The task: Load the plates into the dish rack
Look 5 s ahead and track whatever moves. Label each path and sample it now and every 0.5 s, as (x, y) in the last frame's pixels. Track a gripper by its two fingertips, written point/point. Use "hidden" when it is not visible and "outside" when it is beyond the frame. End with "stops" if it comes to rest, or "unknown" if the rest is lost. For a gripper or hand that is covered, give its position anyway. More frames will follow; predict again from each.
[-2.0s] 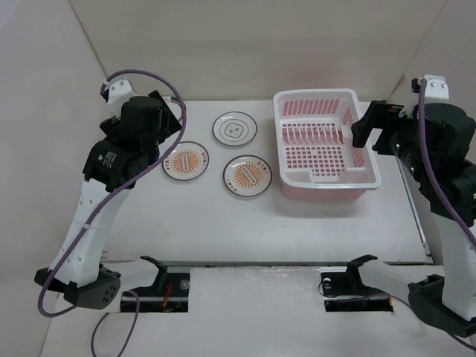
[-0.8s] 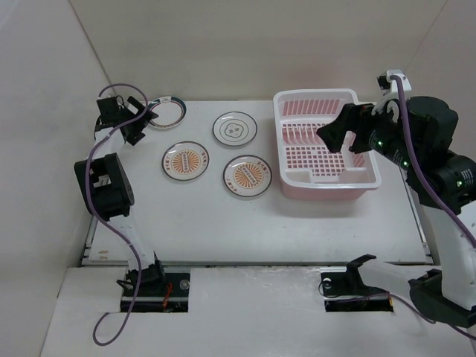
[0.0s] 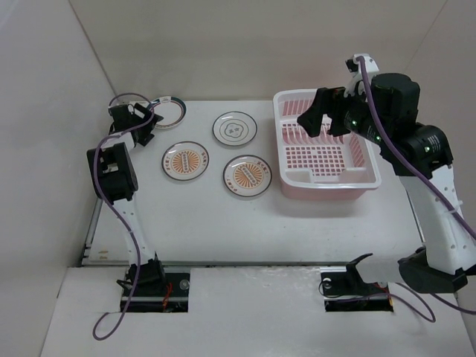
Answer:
white plate with green and red rim: (166, 112) (166, 112) (168, 112) (173, 114) (179, 96) (205, 114) (220, 123) (220, 126) (220, 126) (226, 121) (318, 90)
robot's left gripper: (153, 135)/(162, 118) (154, 128)/(160, 113) (156, 125)/(157, 123) (161, 128)/(161, 126) (161, 103)/(162, 102) (186, 118)/(187, 117) (199, 127)/(200, 126) (198, 130)/(199, 128) (199, 124)/(200, 123) (190, 121)/(207, 99) (172, 116)/(198, 100)
robot's right gripper: (299, 118)/(327, 112) (290, 113)/(318, 107) (291, 110)/(319, 104) (277, 121)/(305, 111) (255, 151)/(279, 132) (223, 157)/(238, 132) (209, 158)/(222, 133) (215, 146)/(228, 124) (225, 137)/(229, 132) (228, 136)/(228, 135) (317, 97)/(319, 97)

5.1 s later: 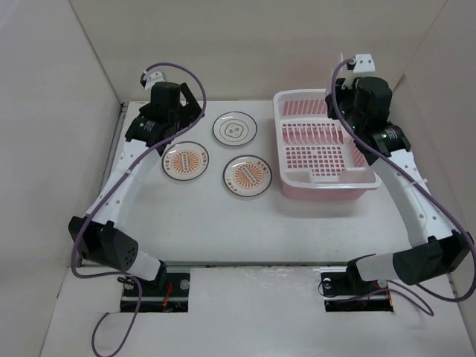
white plate with green and red rim: (338, 83) (300, 113) (294, 116) (294, 117) (289, 120) (288, 121) stops
robot's left gripper: (170, 124)/(196, 109) (164, 129)/(189, 114) (166, 128)/(192, 114) (166, 128)/(192, 114) (165, 128)/(191, 114) (166, 129)/(192, 115) (166, 129)/(192, 116) (149, 155)/(169, 137) (159, 196)/(173, 176) (165, 178)/(172, 160) (173, 168)/(173, 166)
robot's right gripper: (326, 98)/(327, 98) (296, 122)/(296, 122) (294, 122)/(295, 122) (293, 120)/(294, 120) (288, 124)/(289, 124) (288, 126)/(288, 126) (279, 123)/(297, 123) (290, 97)/(313, 96) (286, 108)/(307, 101) (283, 114)/(304, 106) (285, 108)/(306, 99)

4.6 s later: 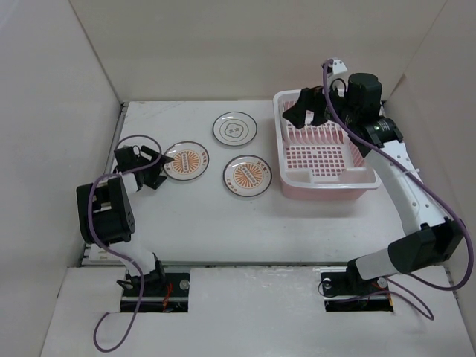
plate with orange sunburst pattern: (185, 161) (188, 155) (184, 140) (187, 131) (201, 138) (207, 136) (220, 131) (261, 118) (297, 107) (304, 109) (303, 114)
robot's left gripper: (165, 176)/(172, 160) (174, 166)/(174, 165) (164, 150)/(165, 149) (172, 143)/(173, 142) (184, 140)/(185, 139) (185, 135)/(186, 134) (187, 129)/(198, 107) (162, 127)/(181, 107) (167, 151)/(187, 133) stops
robot's right gripper: (283, 114)/(304, 106) (285, 107)/(306, 98) (238, 144)/(256, 125) (206, 157)/(216, 129) (206, 155)/(214, 132) (208, 146)/(209, 144) (215, 146)/(216, 145) (291, 86)/(292, 85) (308, 98)/(309, 97) (306, 108)/(307, 107) (304, 114)/(305, 114)

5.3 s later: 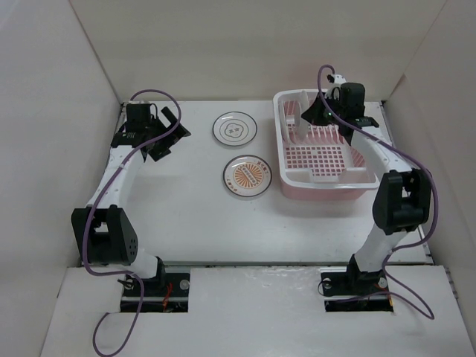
white plate with thin black line pattern: (235, 129) (235, 129) (235, 129) (235, 129) (235, 129) (235, 129) (235, 127) (226, 126) (213, 131) (206, 138) (206, 142)
robot's left gripper: (170, 150)/(189, 133) (170, 150)/(189, 133) (171, 152)/(190, 135) (185, 154)/(201, 138) (204, 143)/(215, 127) (216, 137)/(221, 127) (218, 136)/(219, 134) (215, 137)/(215, 136) (192, 128)/(193, 126) (192, 146)/(193, 145) (193, 140)/(194, 138)
robot's right gripper: (302, 115)/(303, 115) (302, 120)/(302, 120) (293, 118)/(310, 120) (311, 94)/(334, 94) (313, 96)/(338, 90) (313, 102)/(338, 94) (305, 105)/(328, 97) (259, 137)/(282, 120) (232, 156)/(245, 131) (221, 157)/(230, 135) (218, 155)/(218, 154)

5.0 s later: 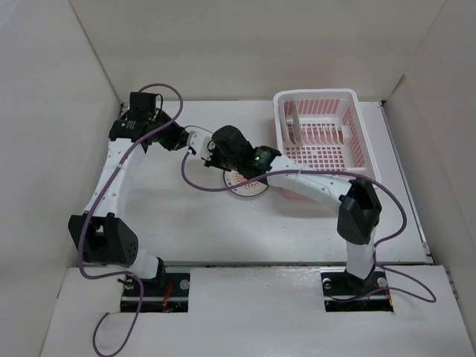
white plate with thin black line pattern: (205, 142) (217, 134) (312, 60) (330, 95) (320, 109) (312, 120) (311, 123) stops
robot's left gripper: (193, 140)/(194, 139) (189, 135)/(200, 115) (169, 151)/(185, 131) (173, 158)/(189, 138) (174, 158)/(191, 139) (173, 158)/(190, 140) (173, 158)/(190, 140) (175, 155)/(192, 138) (204, 177)/(222, 164) (222, 170)/(230, 163) (227, 170)/(231, 166)
robot's right gripper: (218, 154)/(219, 153) (220, 153)/(220, 152) (303, 82)/(304, 82) (323, 112)/(323, 112) (313, 120)/(314, 120) (311, 126)/(312, 125) (309, 125)/(315, 125) (309, 115)/(329, 115) (320, 89)/(346, 83) (314, 96)/(338, 85) (310, 96)/(333, 84)

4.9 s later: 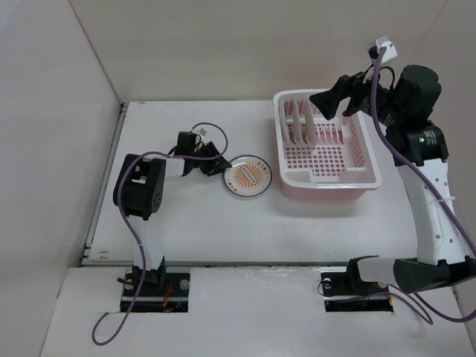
plate with orange sunburst pattern: (248, 176) (251, 170) (242, 163) (233, 150) (224, 138) (226, 137) (233, 131) (295, 83) (339, 94) (334, 105) (327, 120)
robot's left gripper: (226, 170)/(231, 166) (229, 169)/(230, 168) (208, 153)/(209, 153) (206, 146)/(207, 145) (201, 129)/(202, 128) (204, 127)/(205, 125) (196, 127)/(213, 107) (169, 133)/(190, 115) (174, 155)/(195, 139) stops
robot's right gripper: (311, 96)/(334, 84) (304, 98)/(327, 85) (270, 125)/(292, 104) (233, 173)/(242, 147) (225, 164)/(234, 141) (231, 145)/(232, 143) (230, 148)/(230, 147) (292, 98)/(293, 97) (336, 101)/(337, 101) (331, 111)/(333, 111) (326, 122)/(327, 122)

